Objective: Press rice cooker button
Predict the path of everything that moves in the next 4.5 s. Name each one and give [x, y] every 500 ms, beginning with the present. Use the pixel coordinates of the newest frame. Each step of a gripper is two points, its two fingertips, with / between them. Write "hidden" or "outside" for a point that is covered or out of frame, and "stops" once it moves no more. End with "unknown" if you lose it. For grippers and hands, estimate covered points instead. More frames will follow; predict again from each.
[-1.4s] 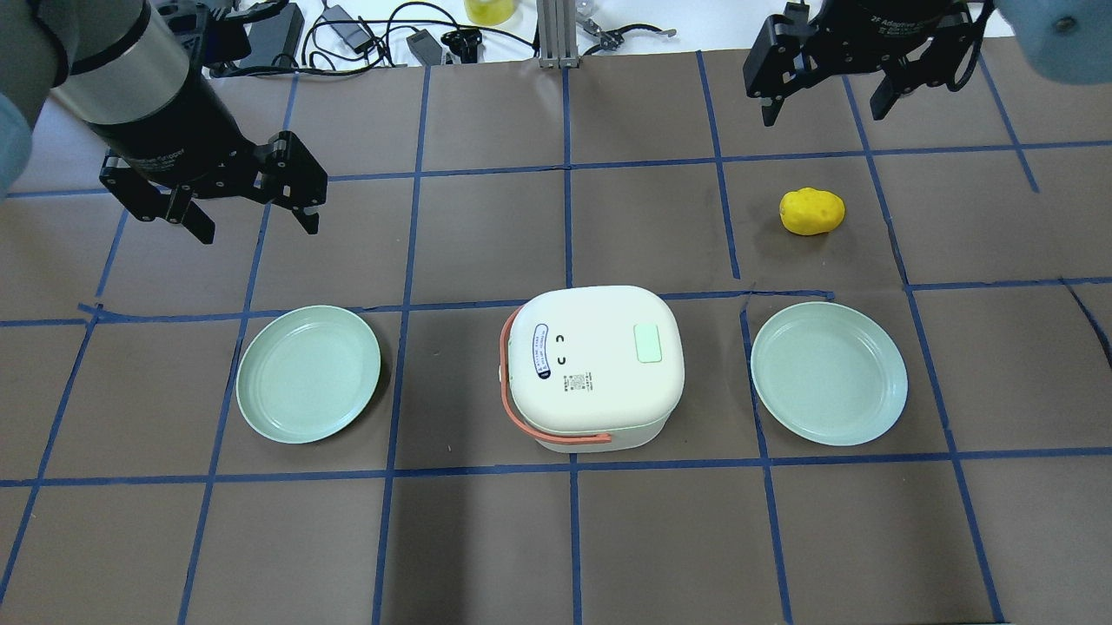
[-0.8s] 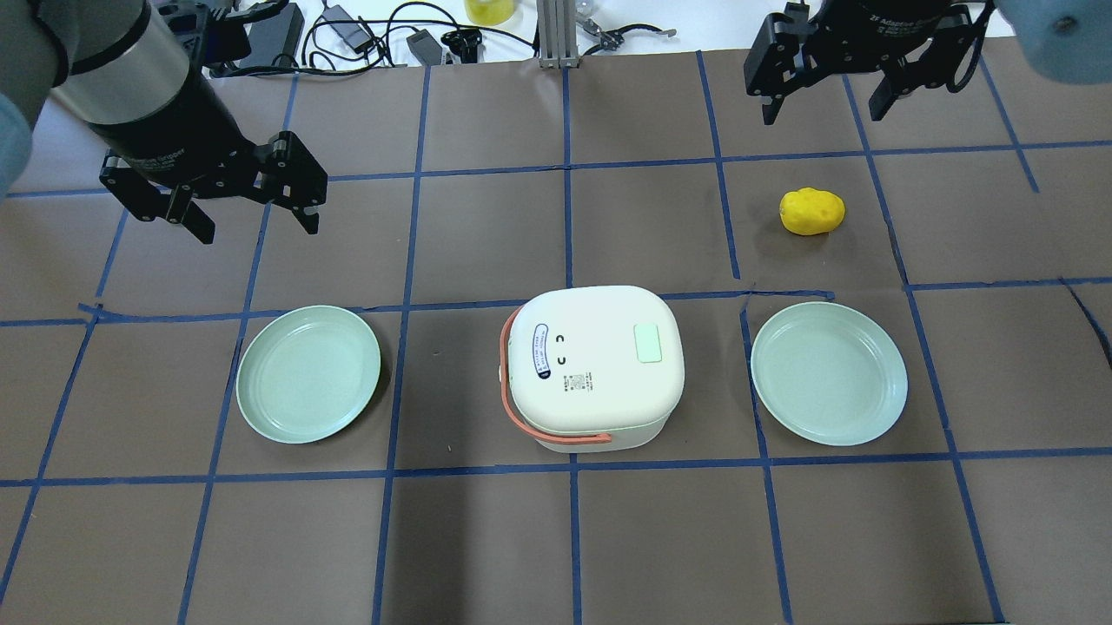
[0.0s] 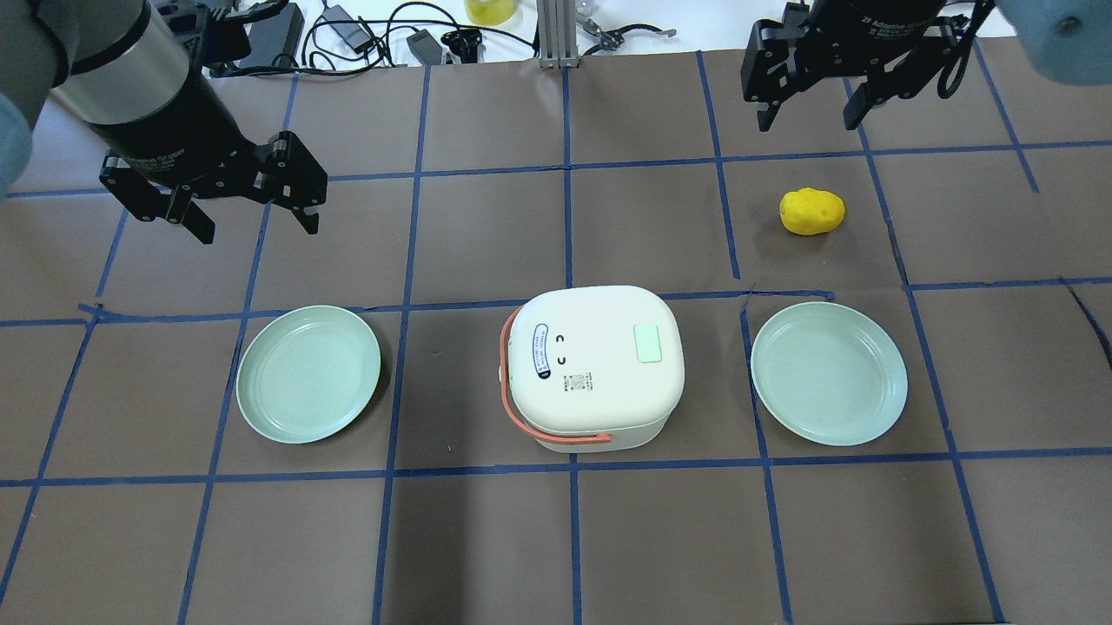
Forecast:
white rice cooker lid: [596, 358] [596, 358] [596, 358] [596, 358] [596, 358] [596, 358] [594, 353] [590, 341] [535, 331] [513, 328]
robot's right gripper: [762, 120]/[849, 120] [744, 171]/[750, 171] [675, 263]/[675, 263] [660, 334]/[660, 334] [651, 347]/[651, 347] [649, 347]/[649, 347] [649, 338]/[651, 338] [641, 286]/[708, 284] [714, 192]/[806, 191] [796, 132]/[895, 130]

